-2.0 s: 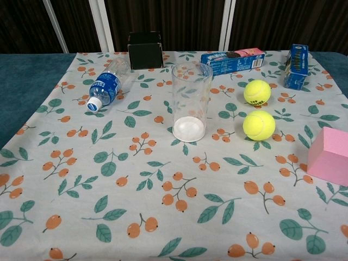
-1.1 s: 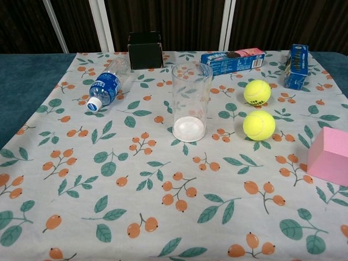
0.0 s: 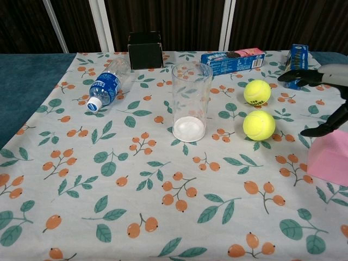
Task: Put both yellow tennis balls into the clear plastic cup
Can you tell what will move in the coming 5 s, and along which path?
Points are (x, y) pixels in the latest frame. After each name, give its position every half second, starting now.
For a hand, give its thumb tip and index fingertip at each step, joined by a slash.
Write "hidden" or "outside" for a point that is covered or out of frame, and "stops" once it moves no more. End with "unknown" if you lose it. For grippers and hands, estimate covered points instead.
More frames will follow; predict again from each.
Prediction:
yellow tennis ball: (259, 125) (259, 125) (259, 125) (259, 125) (257, 119) (254, 81) (235, 25) (201, 36) (189, 62) (189, 103) (187, 121)
black and silver robot hand: (302, 133)/(279, 79) (273, 141)/(257, 94) (260, 142)/(245, 104) (260, 146)/(245, 114) (255, 136)/(245, 108) (251, 97)/(242, 69) (231, 41)/(224, 11) (197, 52)/(192, 20) (187, 70)/(179, 39) (195, 69)/(182, 42) (216, 60)/(204, 31)

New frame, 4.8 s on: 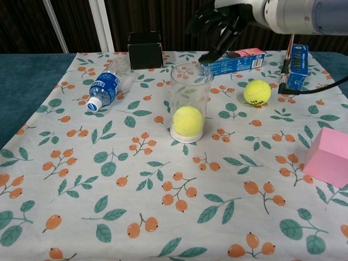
yellow tennis ball with black print: (257, 92) (257, 92) (257, 92) (257, 92) (257, 92) (257, 92) (257, 92) (256, 89) (250, 71) (238, 43) (211, 20)
black and silver robot hand: (200, 60)/(188, 32) (239, 59)/(229, 30) (256, 88)/(245, 63) (262, 100)/(252, 76) (255, 104)/(246, 82) (250, 105)/(241, 86) (252, 105)/(244, 88) (251, 101)/(245, 82) (244, 84)/(238, 63) (231, 59)/(225, 32) (203, 38)/(198, 6)

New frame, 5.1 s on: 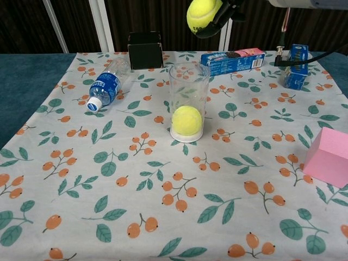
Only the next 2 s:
yellow tennis ball with black print: (206, 16) (194, 38) (190, 74) (188, 96) (188, 96)
black and silver robot hand: (197, 35)/(193, 2) (186, 58)/(180, 23) (187, 67)/(174, 37) (201, 55)/(187, 27) (222, 29)/(213, 0)

